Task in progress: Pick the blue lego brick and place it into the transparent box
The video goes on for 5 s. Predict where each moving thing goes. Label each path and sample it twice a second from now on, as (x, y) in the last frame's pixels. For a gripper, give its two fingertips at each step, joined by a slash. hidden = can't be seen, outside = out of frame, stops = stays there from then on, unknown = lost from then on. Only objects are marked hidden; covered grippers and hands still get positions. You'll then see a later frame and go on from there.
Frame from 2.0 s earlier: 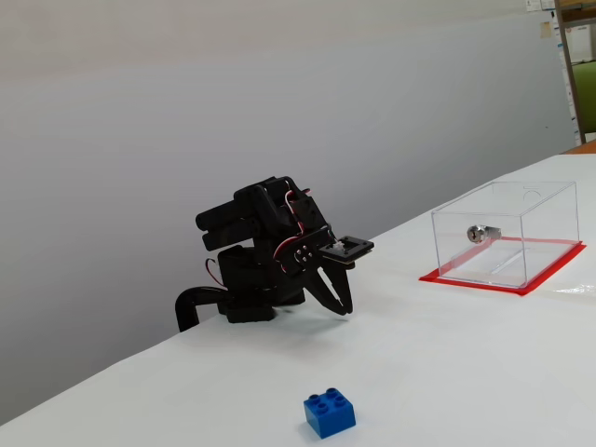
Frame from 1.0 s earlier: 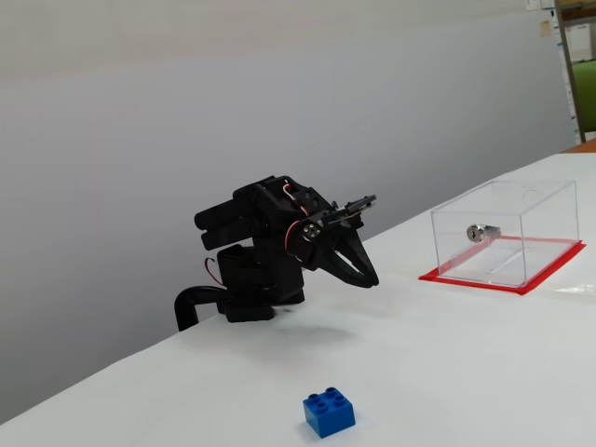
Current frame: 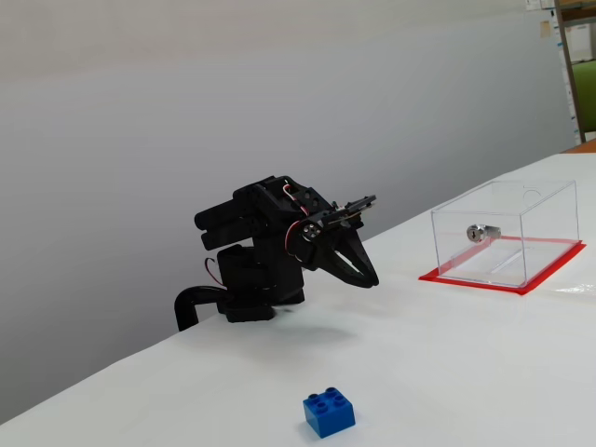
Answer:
black robot gripper: (371, 286)/(377, 283) (371, 286)/(377, 283) (371, 286)/(377, 283) (371, 286)/(377, 283) (371, 286)/(377, 283) (364, 272)/(371, 269) (358, 257)/(365, 255) (346, 250)/(354, 248) (314, 283)/(324, 281) (283, 321)/(293, 321) (282, 336)/(293, 336)

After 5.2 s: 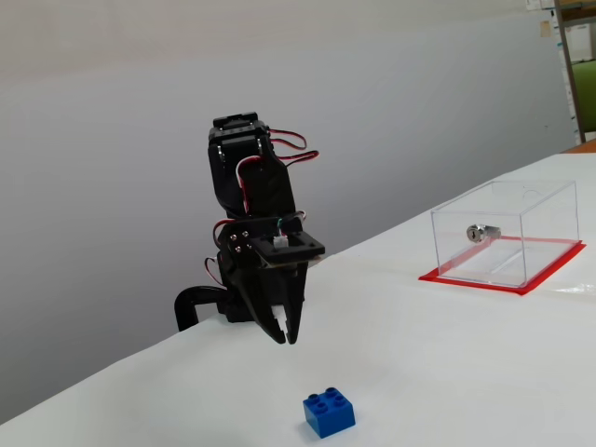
blue lego brick: (329, 413) (329, 413) (329, 413) (329, 413) (329, 413) (329, 413) (341, 409) (356, 370) (371, 286) (391, 193) (423, 142)
black robot gripper: (282, 342)/(292, 343) (262, 360)/(303, 349) (268, 375)/(326, 362) (275, 390)/(349, 374) (281, 415)/(355, 397) (291, 427)/(358, 409) (316, 427)/(364, 410) (334, 389)/(374, 373) (350, 305)/(387, 287) (375, 211)/(404, 192) (415, 154)/(432, 139)

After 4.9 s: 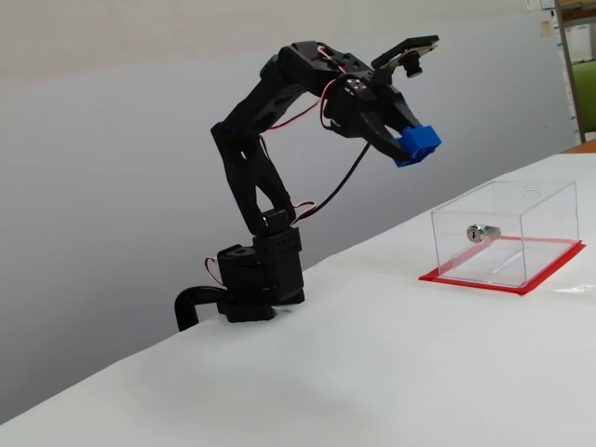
blue lego brick: (416, 146) (448, 123) (478, 110) (502, 143) (504, 158) (509, 190) (524, 239) (537, 239) stops
black robot gripper: (406, 159)/(426, 142) (449, 133)/(457, 123) (487, 117)/(484, 113) (513, 152)/(507, 148) (515, 168)/(508, 163) (517, 168)/(506, 163) (520, 168)/(503, 163) (515, 163)/(502, 160) (505, 152)/(500, 151) (501, 101)/(498, 100) (457, 104)/(459, 102)

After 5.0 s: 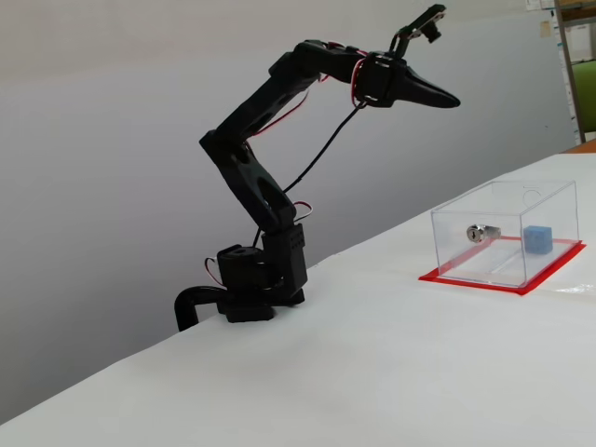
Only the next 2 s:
black robot gripper: (457, 104)/(459, 102) (387, 148)/(392, 145) (375, 237)/(381, 234) (371, 278)/(378, 275) (368, 288)/(375, 285)

